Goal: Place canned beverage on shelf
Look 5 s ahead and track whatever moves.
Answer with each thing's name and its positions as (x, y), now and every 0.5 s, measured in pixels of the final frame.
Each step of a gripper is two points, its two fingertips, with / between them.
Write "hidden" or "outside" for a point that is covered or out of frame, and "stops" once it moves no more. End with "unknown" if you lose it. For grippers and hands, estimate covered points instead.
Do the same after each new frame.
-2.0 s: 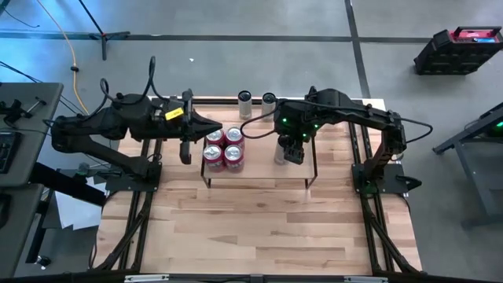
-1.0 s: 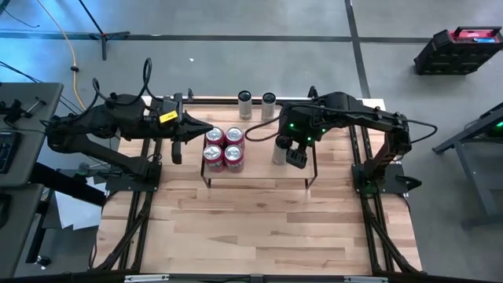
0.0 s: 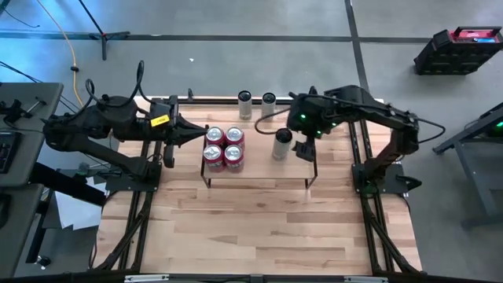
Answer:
slim silver can with black top: (281, 145) (281, 145) (281, 145) (280, 145) (278, 145) (277, 145) (276, 146) (276, 146) (273, 147) (270, 147) (268, 147)
robot's right gripper: (293, 149)/(296, 131) (303, 156)/(308, 147) (292, 147)/(292, 146) (296, 138)/(296, 138) (291, 142)/(291, 142) (285, 149)/(285, 149) (288, 142)/(288, 142) (291, 142)/(291, 142) (280, 154)/(280, 154) (275, 153)/(275, 153) (282, 152)/(282, 152)

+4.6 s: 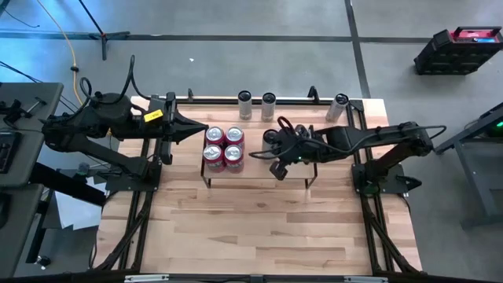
robot's left gripper: (206, 127)/(206, 127) (206, 127)/(206, 127) (206, 127)/(206, 127) (206, 127)/(206, 127) (206, 127)/(206, 127) (206, 126)/(206, 126) (206, 113)/(206, 113) stops
robot's right gripper: (272, 150)/(272, 150) (289, 144)/(289, 144) (275, 147)/(275, 147) (275, 151)/(275, 151) (269, 143)/(269, 141) (268, 145)/(266, 126) (270, 150)/(260, 128) (266, 151)/(252, 132) (261, 154)/(248, 135) (261, 155)/(251, 136) (255, 155)/(250, 138)

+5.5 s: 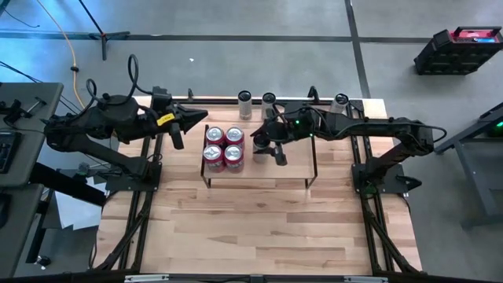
slim silver can with black top: (260, 148) (263, 139) (265, 133) (265, 132) (264, 132) hidden hidden hidden hidden hidden hidden
robot's left gripper: (208, 112)/(208, 112) (208, 112)/(208, 112) (209, 125)/(209, 125) (209, 129)/(209, 129) (209, 131)/(209, 131) (208, 139)/(208, 139) stops
robot's right gripper: (253, 150)/(251, 136) (252, 136)/(258, 124) (255, 125)/(265, 116) (255, 122)/(267, 114) (256, 122)/(269, 116) (253, 126)/(266, 119) (252, 126)/(267, 118) (254, 127)/(268, 120) (252, 126)/(269, 119) (255, 111)/(274, 103) (293, 86)/(314, 79)

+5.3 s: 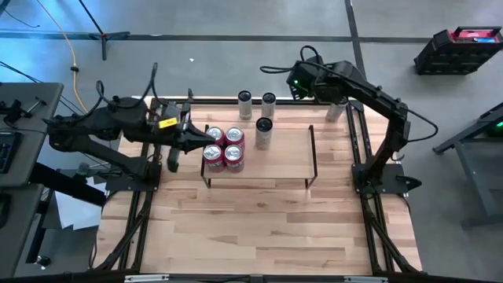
slim silver can with black top: (336, 108) (336, 108) (336, 108) (336, 108) (336, 108) (336, 108) (336, 108) (336, 108) (336, 108) (330, 91) (311, 118)
robot's left gripper: (216, 140)/(216, 140) (220, 102)/(220, 102) (236, 70)/(236, 70) (229, 53)/(229, 53) (220, 48)/(220, 48) (226, 58)/(226, 58) (223, 59)/(223, 59) (222, 59)/(222, 59) (222, 59)/(222, 59) (223, 60)/(223, 60) (219, 78)/(219, 78)
robot's right gripper: (304, 83)/(325, 76) (324, 86)/(344, 84) (329, 91)/(348, 93) (330, 96)/(348, 101) (333, 89)/(351, 95) (332, 95)/(349, 100) (329, 103)/(344, 110) (332, 103)/(345, 110) (332, 104)/(342, 109) (326, 89)/(339, 88) (313, 101)/(318, 89)

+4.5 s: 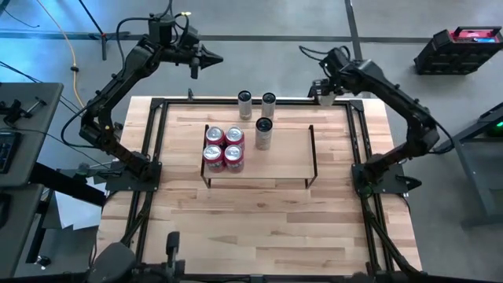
slim silver can with black top: (330, 91) (311, 118) (292, 146) (281, 156) (276, 156) (269, 157) (267, 159) (266, 161) stops
robot's left gripper: (223, 60)/(223, 60) (219, 78)/(219, 78) (201, 98)/(201, 99) (191, 126)/(191, 126) (200, 121)/(200, 121) (197, 124)/(197, 124) (193, 129)/(193, 129) (193, 129)/(193, 129) (194, 123)/(194, 123) (194, 123)/(194, 123) (198, 120)/(198, 120)
robot's right gripper: (326, 89)/(339, 88) (313, 101)/(318, 89) (303, 148)/(299, 133) (286, 167)/(275, 154) (281, 160)/(270, 149) (274, 161)/(263, 151) (273, 163)/(262, 153) (273, 164)/(261, 153) (272, 168)/(259, 154) (274, 162)/(261, 148) (274, 155)/(262, 139)

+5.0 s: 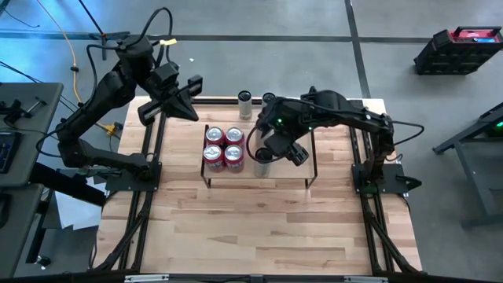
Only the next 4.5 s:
robot's left gripper: (198, 120)/(198, 120) (196, 119)/(196, 119) (196, 111)/(195, 111) (196, 114)/(195, 114) (191, 117)/(191, 117) (181, 122)/(181, 122) (177, 127)/(177, 127) (170, 130)/(170, 130) (164, 132)/(164, 132) (163, 133)/(163, 133)
robot's right gripper: (274, 155)/(262, 139) (280, 171)/(276, 152) (269, 197)/(279, 190) (269, 172)/(275, 171) (278, 161)/(282, 161) (265, 173)/(269, 173) (274, 166)/(278, 166) (261, 172)/(265, 172) (272, 163)/(276, 163) (261, 170)/(265, 168)

